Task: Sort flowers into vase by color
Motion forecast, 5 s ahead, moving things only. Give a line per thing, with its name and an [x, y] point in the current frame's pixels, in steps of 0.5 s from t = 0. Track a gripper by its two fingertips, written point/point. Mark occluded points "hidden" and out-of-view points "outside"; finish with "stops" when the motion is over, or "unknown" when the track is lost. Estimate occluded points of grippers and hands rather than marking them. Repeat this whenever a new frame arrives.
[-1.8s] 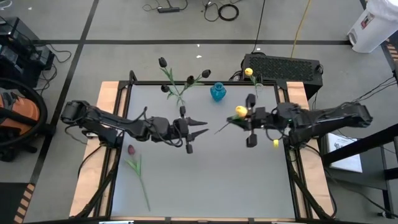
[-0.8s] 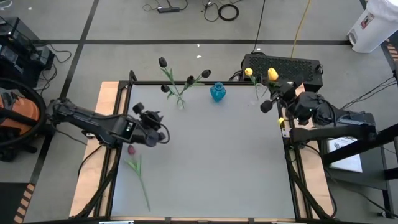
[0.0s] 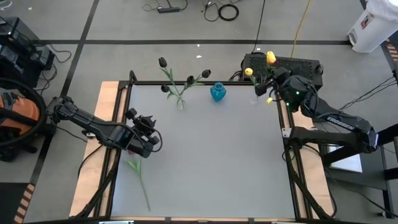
yellow tulip: [269, 68] [263, 68] [262, 75] [260, 84] [259, 88] stops
robot's left gripper: [153, 116]/[156, 120] [153, 117]/[157, 121] [154, 118]/[157, 122] [154, 118]/[157, 122] [154, 118]/[157, 122] [154, 127]/[157, 131] [150, 144]/[153, 147] [143, 164]/[148, 165] [134, 176]/[139, 177] [137, 172]/[141, 171] [137, 174]/[141, 174]
robot's right gripper: [265, 66]/[265, 66] [260, 66]/[260, 66] [257, 69]/[261, 66] [259, 75]/[267, 69] [264, 76]/[273, 70] [254, 100]/[256, 91] [244, 114]/[245, 104] [239, 123]/[239, 113] stops

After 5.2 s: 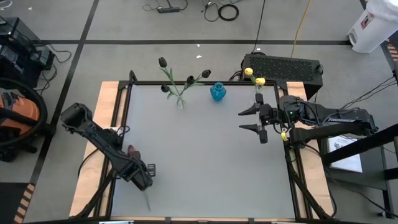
dark pink tulip: [137, 173] [137, 173] [138, 174] [136, 174] [136, 174] [138, 174] [146, 166] [160, 149] [174, 132] [189, 119] [203, 109]
robot's left gripper: [136, 174]/[140, 174] [136, 172]/[141, 172] [137, 173]/[142, 173] [134, 177]/[138, 177] [134, 176]/[139, 176] [137, 175]/[139, 175] [142, 171]/[142, 171] [158, 161]/[158, 161] [174, 135]/[175, 135] [191, 120]/[191, 120] [214, 122]/[214, 123]

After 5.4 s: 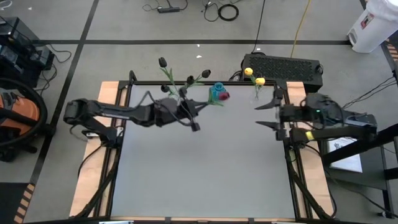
dark pink tulip: [215, 101] [214, 111] [213, 120] [214, 126] [216, 126] [218, 126] stops
robot's left gripper: [208, 104]/[208, 105] [199, 120]/[199, 120] [207, 127]/[207, 128] [215, 127]/[215, 127] [217, 126]/[217, 127] [218, 132]/[218, 132] stops
robot's right gripper: [254, 122]/[253, 110] [257, 126]/[257, 115] [246, 126]/[245, 115] [236, 126]/[235, 115] [230, 132]/[229, 121] [222, 137]/[220, 126] [218, 137]/[217, 127] stops

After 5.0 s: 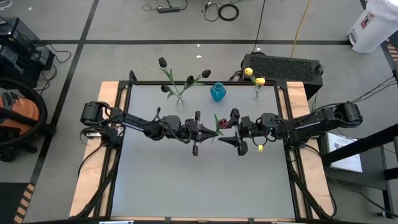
dark pink tulip: [219, 128] [219, 128] [219, 128] [219, 128] [219, 128] [219, 128] [220, 129] [220, 129] [223, 130] [224, 131] [229, 130]
robot's left gripper: [217, 134]/[217, 135] [217, 134]/[217, 135] [217, 134]/[217, 135] [217, 134]/[217, 135] [217, 134]/[217, 135] [217, 134]/[217, 135] [217, 135]/[217, 135] [217, 135]/[217, 135] [217, 136]/[217, 137] [217, 138]/[217, 142] [209, 134]/[209, 140]

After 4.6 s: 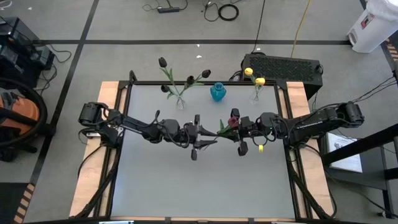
dark pink tulip: [224, 131] [230, 129] [237, 116] [237, 104] [225, 92] [229, 77] [233, 71] [228, 71] [222, 70] [221, 72] [221, 76]
robot's left gripper: [217, 137]/[216, 143] [206, 134]/[206, 140] [192, 136]/[191, 142] [187, 138]/[187, 143] stops
robot's right gripper: [217, 133]/[217, 133] [222, 133]/[222, 132] [230, 118]/[230, 117] [229, 106]/[229, 106] [222, 93]/[222, 93] [225, 78]/[226, 78] [227, 72]/[227, 71] [220, 70]/[220, 70] [219, 70]/[219, 70] [219, 71]/[219, 71] [218, 74]/[221, 72]

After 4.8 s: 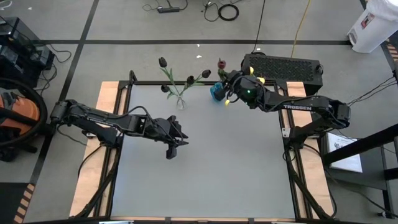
dark pink tulip: [221, 73] [221, 80] [220, 85] stops
robot's right gripper: [219, 72]/[219, 72] [216, 76]/[222, 71] [216, 79]/[226, 69] [222, 81]/[232, 70] [231, 84]/[241, 73] [239, 107]/[242, 92] [257, 124]/[255, 108] [258, 133]/[256, 118] [252, 136]/[249, 122] [251, 137]/[248, 123] [250, 139]/[248, 125]

